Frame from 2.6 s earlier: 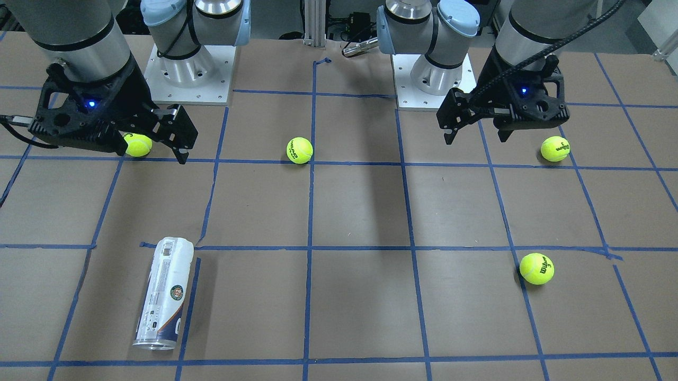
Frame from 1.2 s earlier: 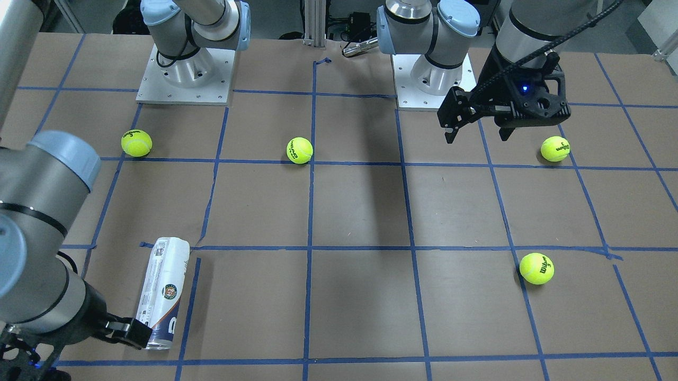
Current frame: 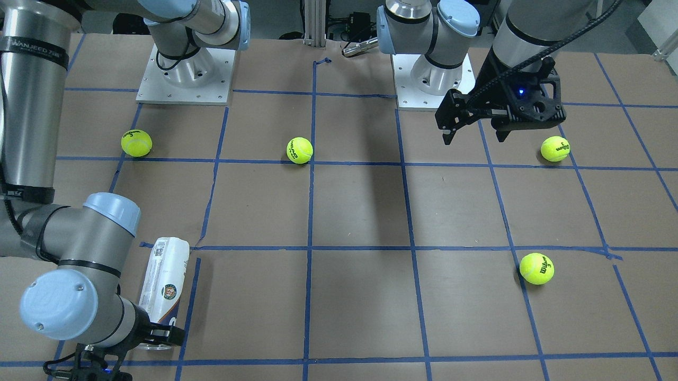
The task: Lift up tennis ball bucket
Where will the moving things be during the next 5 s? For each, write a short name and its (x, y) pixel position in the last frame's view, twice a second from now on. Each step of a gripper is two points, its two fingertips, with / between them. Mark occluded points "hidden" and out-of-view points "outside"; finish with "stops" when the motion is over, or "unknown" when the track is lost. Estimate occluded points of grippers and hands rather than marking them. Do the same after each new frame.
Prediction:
clear tennis ball can with white label: (164, 293) (161, 292) (184, 282) (234, 271) (303, 259) (326, 253) (326, 256) (327, 258) stops
robot's left gripper: (496, 139)/(448, 142) (497, 138)/(448, 142) (497, 138)/(448, 141) (499, 137)/(450, 141) (529, 137)/(482, 143) (547, 137)/(500, 143) (548, 136)/(500, 141) (550, 136)/(502, 140) (551, 138)/(503, 142) (531, 156)/(488, 158) (478, 216)/(444, 213)
robot's right gripper: (176, 340)/(133, 335) (174, 342)/(136, 340) (204, 325)/(164, 330) (296, 287)/(265, 314) (359, 248)/(349, 280) (387, 233)/(384, 264) (375, 242)/(372, 272) (379, 239)/(378, 269) (380, 234)/(378, 270) (321, 216)/(297, 256) (245, 164)/(198, 197)

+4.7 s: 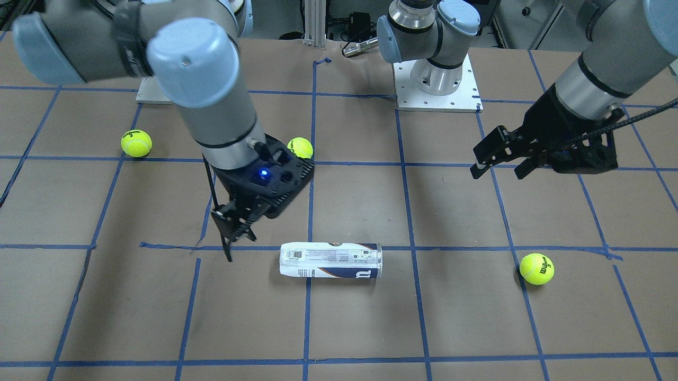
clear tennis ball can with white label: (331, 260) (331, 260) (331, 260) (330, 261) (329, 261) (328, 261) (338, 268) (360, 280) (381, 285) (401, 290) (397, 285)
robot's left gripper: (514, 176)/(474, 176) (461, 228)/(430, 224) (423, 251)/(395, 246) (399, 254)/(372, 250) (383, 255)/(355, 249) (374, 254)/(347, 248) (359, 254)/(350, 254) (374, 277)/(372, 277) (416, 286)/(413, 287) (399, 280)/(396, 280) (381, 272)/(378, 272)
robot's right gripper: (290, 197)/(257, 236) (229, 151)/(178, 179) (201, 143)/(145, 150) (170, 140)/(110, 133) (169, 151)/(108, 143) (175, 153)/(116, 147) (177, 157)/(119, 151) (173, 161)/(114, 155) (160, 133)/(97, 125) (164, 131)/(102, 124) (166, 136)/(105, 129)

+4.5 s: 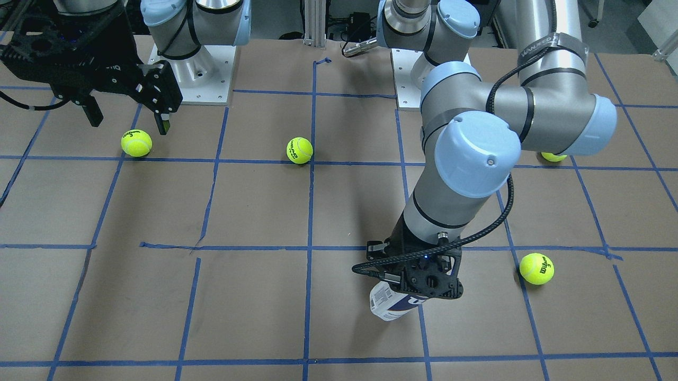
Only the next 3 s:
clear tennis ball can with white label: (403, 290) (397, 284) (391, 279) stops
robot's left gripper: (396, 280)/(393, 279) (380, 272)/(377, 272) (389, 268)/(356, 262) (407, 241)/(354, 231) (459, 192)/(403, 187) (510, 172)/(459, 173) (516, 158)/(466, 161)
robot's right gripper: (164, 132)/(102, 124) (166, 136)/(105, 129) (165, 148)/(103, 141) (162, 152)/(100, 144) (160, 151)/(99, 142) (162, 144)/(101, 135) (171, 120)/(110, 115)

